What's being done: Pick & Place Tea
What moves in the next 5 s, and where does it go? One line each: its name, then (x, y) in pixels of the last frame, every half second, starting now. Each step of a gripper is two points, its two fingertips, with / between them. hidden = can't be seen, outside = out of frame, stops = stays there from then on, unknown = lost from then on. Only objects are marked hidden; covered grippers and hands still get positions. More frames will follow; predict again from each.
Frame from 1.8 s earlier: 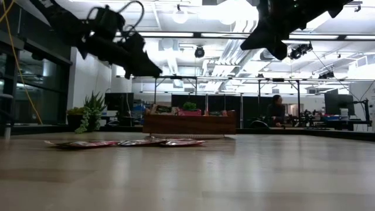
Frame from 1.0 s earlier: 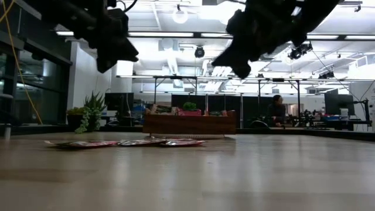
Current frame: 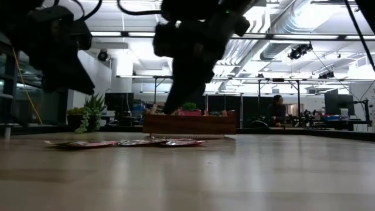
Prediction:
tan foil tea packet: (142, 142) (142, 142) (140, 142) (138, 142) (138, 142) (139, 141) (139, 141) (137, 140) (134, 140) stops
red foil tea packet: (183, 143) (183, 143) (183, 142) (182, 141) (180, 141) (177, 141) (175, 141) (172, 140) (170, 140) stops
robot's left gripper: (94, 92)/(94, 87) (93, 101)/(94, 96) (94, 102)/(96, 98) (95, 102)/(97, 97) (102, 101)/(105, 96) (102, 125)/(107, 120) (106, 137)/(116, 128) (102, 147)/(121, 130) (106, 151)/(125, 135) (106, 151)/(124, 137) (109, 149)/(110, 149)
robot's right gripper: (167, 111)/(167, 111) (160, 117)/(160, 117) (159, 129)/(159, 129) (163, 148)/(163, 148) (168, 149)/(168, 149) (164, 147)/(164, 147) (162, 146)/(162, 146) (160, 145)/(160, 145) (153, 141)/(153, 141) (146, 137)/(146, 137) (146, 137)/(146, 137)

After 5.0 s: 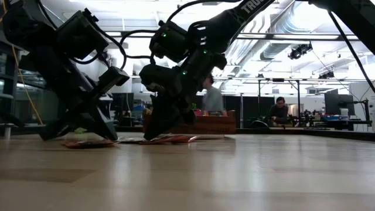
tan foil tea packet: (132, 140) (135, 135) (138, 131) (143, 111) (151, 69) (150, 65) (161, 89) (161, 103) (160, 108) (159, 114) (159, 115)
robot's left gripper: (109, 149)/(110, 149) (112, 147)/(112, 147) (118, 140)/(118, 140) (130, 107)/(130, 107) (142, 64)/(142, 64) (142, 58)/(142, 58) (157, 82)/(157, 82) (157, 93)/(157, 93) (156, 95)/(156, 95) (157, 103)/(157, 103) (154, 104)/(155, 104)
robot's right gripper: (146, 137)/(146, 137) (145, 135)/(145, 135) (157, 104)/(157, 104) (184, 62)/(184, 62) (217, 72)/(217, 72) (241, 108)/(241, 108) (261, 106)/(261, 106) (271, 99)/(271, 99) stops

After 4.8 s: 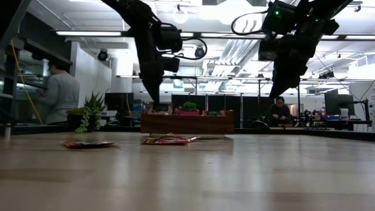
red tea packet with dark label: (88, 144) (88, 144) (88, 144) (88, 144) (88, 144) (88, 144) (88, 144) (88, 144) (93, 144) (105, 145) (114, 145)
robot's left gripper: (157, 103)/(157, 103) (160, 91)/(161, 91) (157, 63)/(160, 62) (148, 44)/(148, 43) (114, 69)/(114, 69) (82, 93)/(82, 93) (76, 110)/(76, 110) (72, 126)/(72, 126) (79, 130)/(79, 130) (86, 153)/(86, 153) (93, 157)/(93, 157)
robot's right gripper: (269, 98)/(269, 98) (269, 98)/(269, 98) (270, 98)/(270, 98) (262, 93)/(262, 93) (255, 84)/(255, 84) (235, 60)/(235, 60) (215, 39)/(215, 39) (165, 44)/(166, 44) (162, 74)/(162, 74) (161, 76)/(161, 76) (159, 101)/(169, 113)

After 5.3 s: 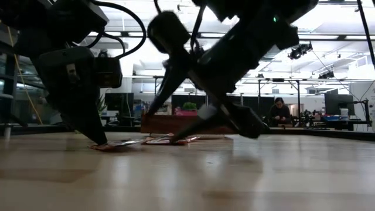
red tea packet with dark label: (117, 145) (118, 145) (119, 144) (120, 144) (120, 144) (119, 144) (118, 143) (126, 141) (165, 126) (205, 81) (230, 44)
robot's left gripper: (95, 156)/(95, 156) (101, 152)/(101, 152) (102, 152)/(102, 152) (102, 151)/(102, 151) (104, 150)/(104, 150) (103, 151)/(103, 151) (103, 151)/(103, 151) (103, 151)/(103, 151) (102, 151)/(102, 151) (104, 147)/(104, 147) (161, 85)/(161, 85)
robot's right gripper: (146, 114)/(168, 136) (141, 124)/(162, 146) (141, 126)/(157, 142) (143, 127)/(158, 142) (130, 130)/(145, 148) (130, 134)/(147, 154) (135, 141)/(147, 153) (143, 147)/(143, 147) (187, 130)/(187, 130) (221, 57)/(221, 57) (256, 35)/(256, 35)

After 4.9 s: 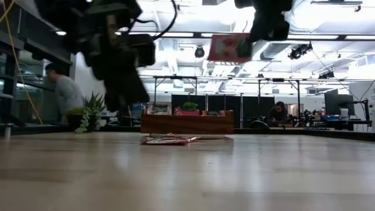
red tea packet with dark label: (230, 48) (230, 33) (201, 39) (196, 45) (193, 45) (194, 44) (195, 43) (197, 38) (199, 39) stops
robot's left gripper: (145, 102)/(145, 102) (176, 62)/(176, 62) (169, 46)/(169, 46) (178, 38)/(179, 30) (186, 29)/(190, 13) (191, 35)/(194, 19) (189, 37)/(190, 24) (182, 47)/(183, 40) (188, 54)/(190, 48) (192, 44)/(192, 30) (192, 28)/(191, 15)
robot's right gripper: (250, 39)/(250, 39) (246, 26)/(246, 26) (212, 35)/(212, 35) (212, 41)/(212, 41) (204, 39)/(204, 39) (206, 40)/(206, 40) (210, 39)/(210, 39) (211, 33)/(211, 33) (214, 34)/(214, 34) stops

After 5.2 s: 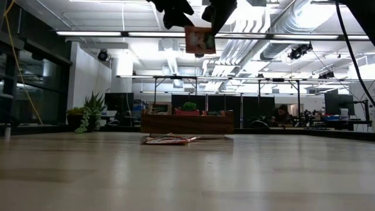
red tea packet with dark label: (200, 40) (200, 35) (200, 27) (202, 26) (203, 30) (203, 33) (203, 36) (205, 42) (211, 60) (213, 81) (216, 97)
robot's left gripper: (192, 27)/(191, 13) (200, 16)/outside (196, 20)/(194, 4) (203, 24)/(202, 8) (201, 31)/(203, 19) (200, 32)/(201, 31) (198, 35)/(198, 35) (200, 44)/(200, 44) (208, 60)/(208, 60) (210, 79)/(210, 79) (214, 96)/(214, 96)
robot's right gripper: (214, 34)/(214, 34) (213, 30)/(213, 30) (212, 20)/(212, 20) (210, 17)/(210, 17) (207, 15)/(207, 15) (205, 15)/(205, 15) (206, 14)/(205, 15) outside outside outside outside

